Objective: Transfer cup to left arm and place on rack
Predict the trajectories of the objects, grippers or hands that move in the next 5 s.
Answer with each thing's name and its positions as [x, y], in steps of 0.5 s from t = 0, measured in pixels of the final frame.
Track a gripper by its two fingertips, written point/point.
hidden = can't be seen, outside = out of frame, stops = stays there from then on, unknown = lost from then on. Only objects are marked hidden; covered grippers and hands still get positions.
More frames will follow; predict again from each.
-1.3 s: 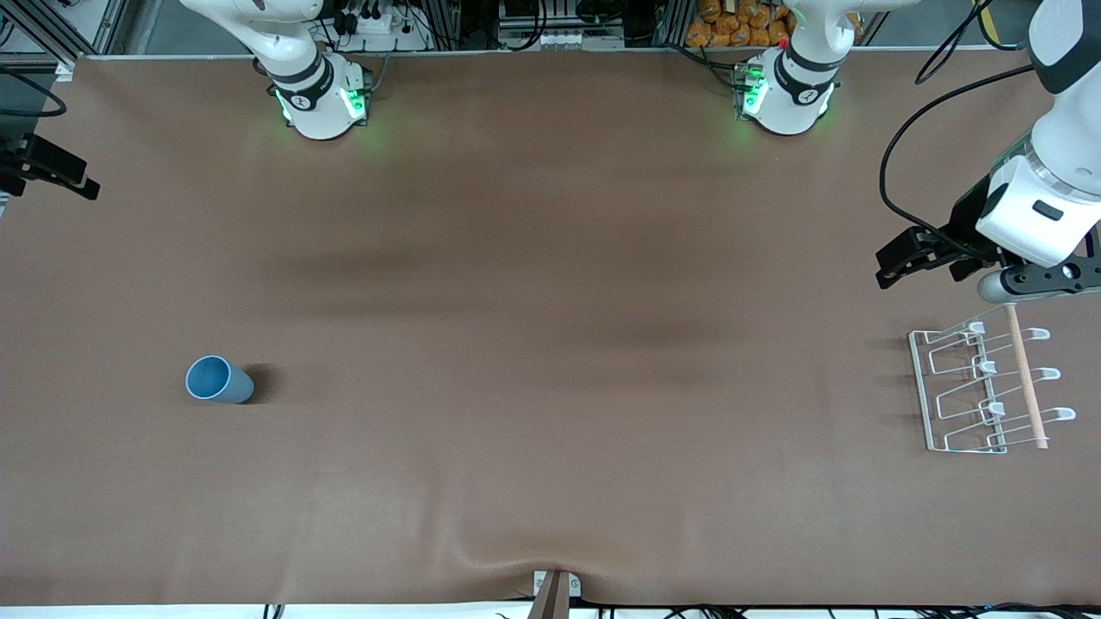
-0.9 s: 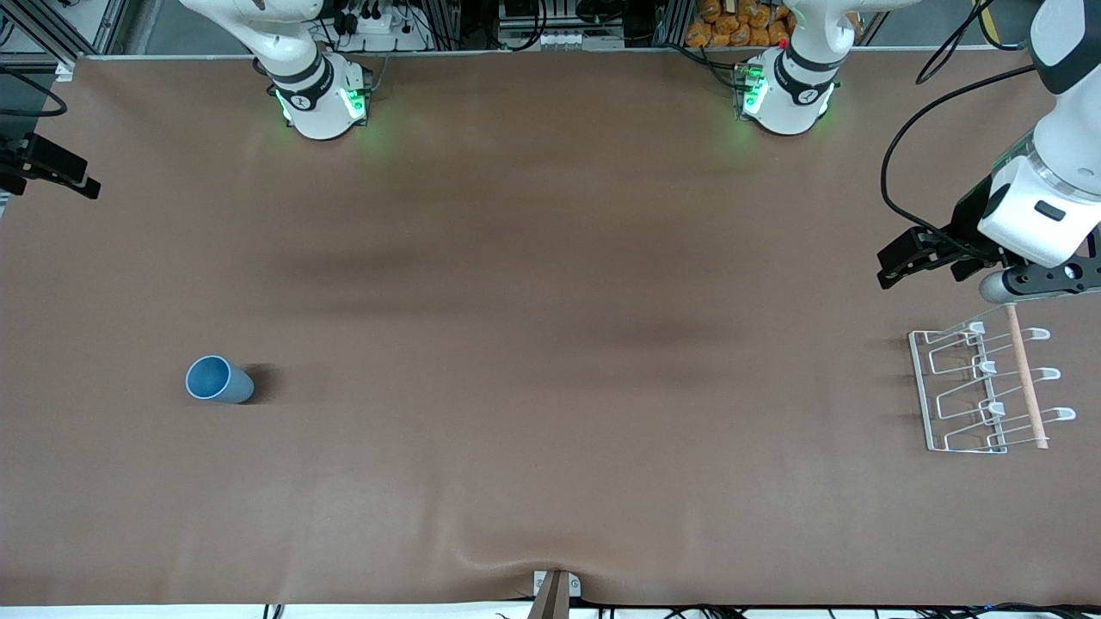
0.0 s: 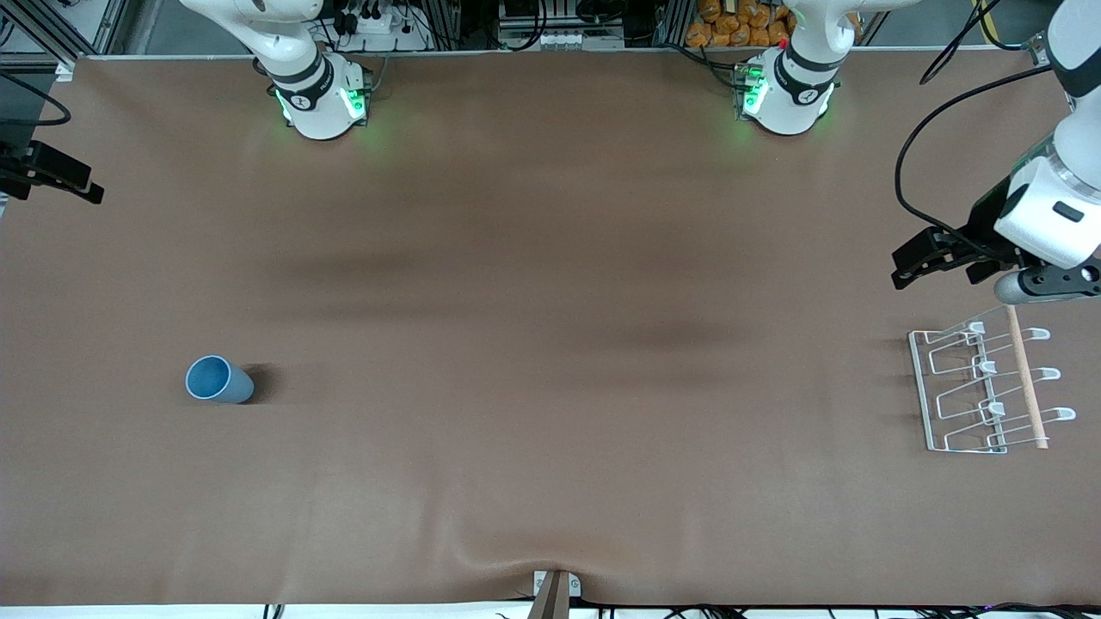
blue plastic cup: [218, 380] [218, 380] [218, 380] [218, 380] [218, 380] [218, 380] [218, 380] [219, 380] [219, 383] [216, 390] [244, 391]
robot's left gripper: [898, 284]/[966, 278] [907, 284]/[976, 280] [919, 286]/[987, 280] [918, 286]/[986, 280] [916, 288]/[984, 282] [913, 290]/[980, 284] [909, 292]/[975, 285] [910, 292]/[977, 287] [921, 292]/[989, 288] [917, 288]/[985, 285] [886, 286]/[942, 285]
robot's right gripper: [31, 193]/[99, 197] [35, 202]/[102, 206] [53, 241]/[117, 245] [77, 286]/[137, 290] [104, 344]/[162, 340] [128, 380]/[180, 375] [151, 385]/[200, 381] [167, 384]/[210, 380] [193, 384]/[199, 383] [184, 395]/[186, 394] [203, 398]/[206, 397]

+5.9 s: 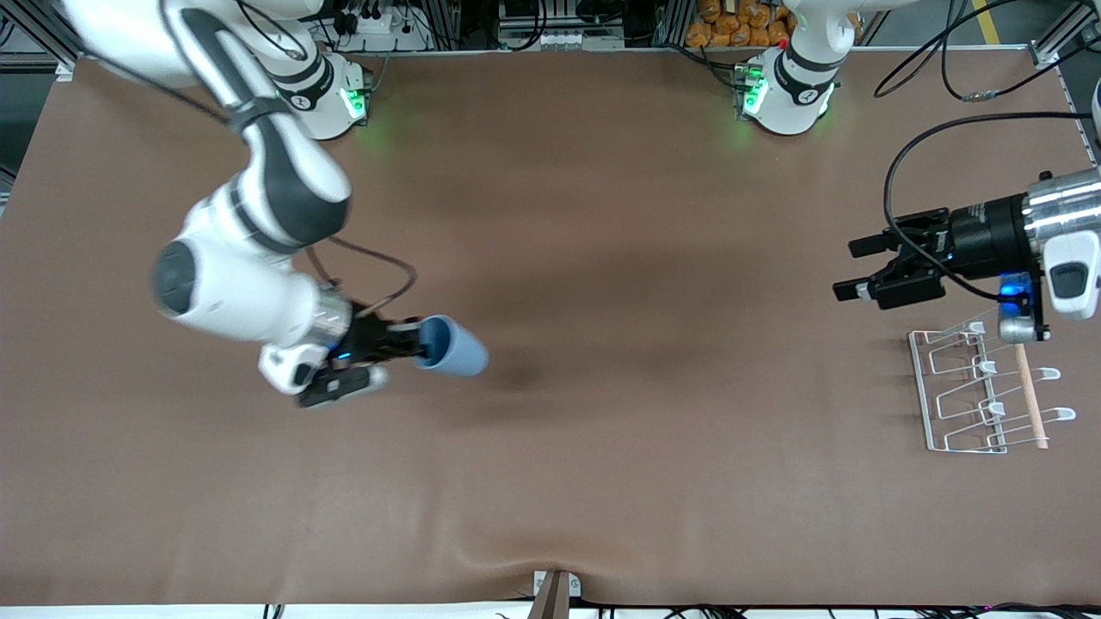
blue plastic cup: [449, 346] [536, 323] [585, 318] [633, 303] [654, 297] [661, 299] [674, 305] [726, 312] [769, 316] hidden hidden
robot's left gripper: [836, 291]/[849, 252] [810, 302]/[814, 243] [743, 320]/[749, 258] [703, 336]/[707, 273] [675, 349]/[679, 288] [653, 335]/[658, 289] [658, 338]/[663, 292] [720, 349]/[728, 305] [787, 358]/[808, 321] [885, 365]/[910, 327] [989, 378]/[1016, 336]
robot's right gripper: [422, 354]/[424, 353] [511, 324]/[513, 323] [563, 316]/[565, 316] [613, 298]/[615, 298] [632, 296]/[634, 296] [639, 297]/[641, 297] [639, 298]/[643, 298] [607, 307]/[641, 313] [552, 319]/[592, 330] [493, 323]/[542, 326] [386, 324]/[440, 321]

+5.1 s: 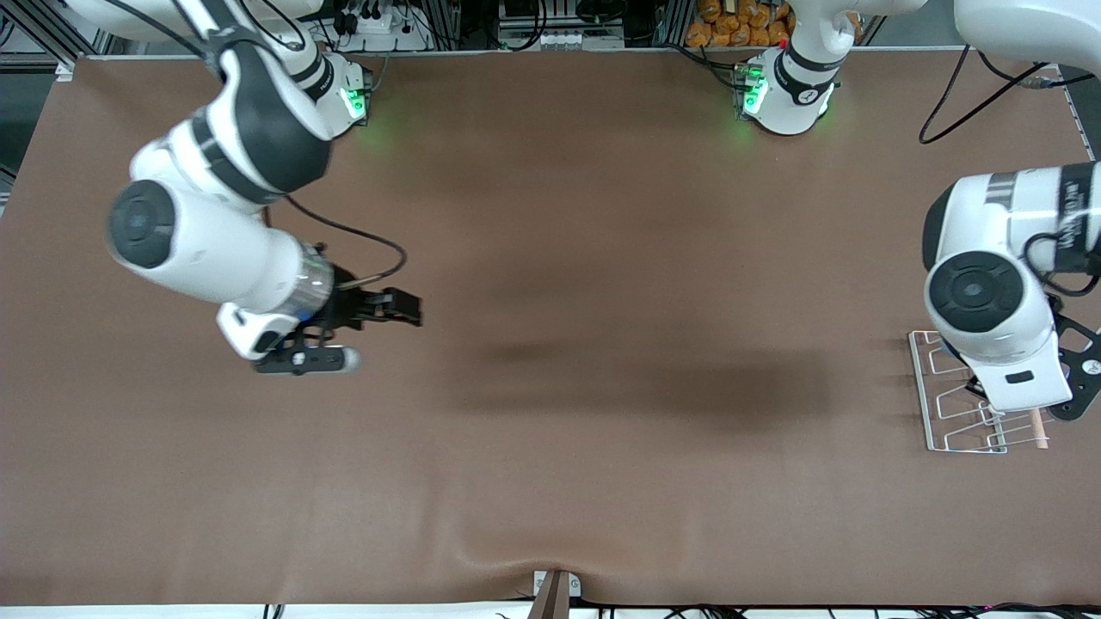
robot's left gripper: [1003, 380]/[1031, 338] [1054, 377]/[1084, 333] [1032, 364]/[1050, 320] [1063, 361]/[1070, 316] [1053, 360]/[1049, 316] [1031, 352]/[1026, 311] [1032, 350]/[1026, 309] [1026, 347]/[1019, 307] [1019, 350]/[1012, 305] [1017, 354]/[1009, 302] [1035, 362]/[1034, 308]
robot's right gripper: [364, 323]/[419, 320] [235, 318]/[290, 314] [53, 240]/[118, 244] [44, 201]/[109, 212] [39, 194]/[107, 204] [39, 194]/[108, 203] [39, 193]/[107, 203] [39, 193]/[107, 203] [40, 195]/[110, 201] [32, 195]/[105, 198] [20, 189]/[94, 192]

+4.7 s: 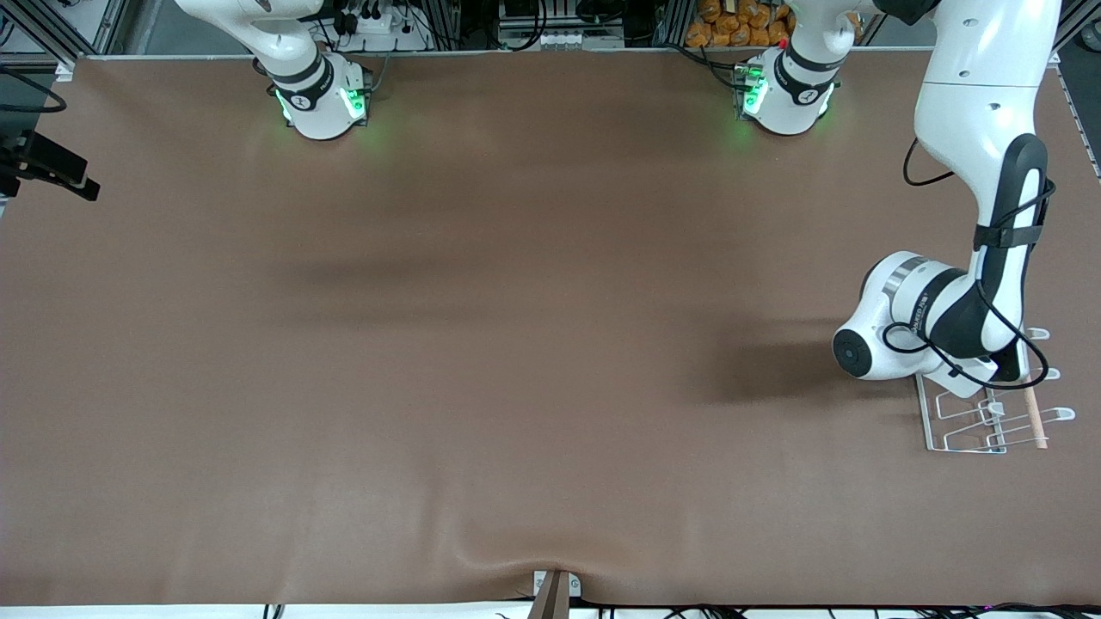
robot's left gripper: [1019, 356]/[1012, 303] [1051, 367]/[1056, 311] [1024, 376]/[1054, 322] [1018, 374]/[1061, 324] [985, 383]/[1038, 341] [960, 394]/[1020, 360] [896, 376]/[953, 352] [908, 353]/[971, 337] [902, 320]/[966, 313] [881, 265]/[946, 259] [915, 277]/[981, 269]

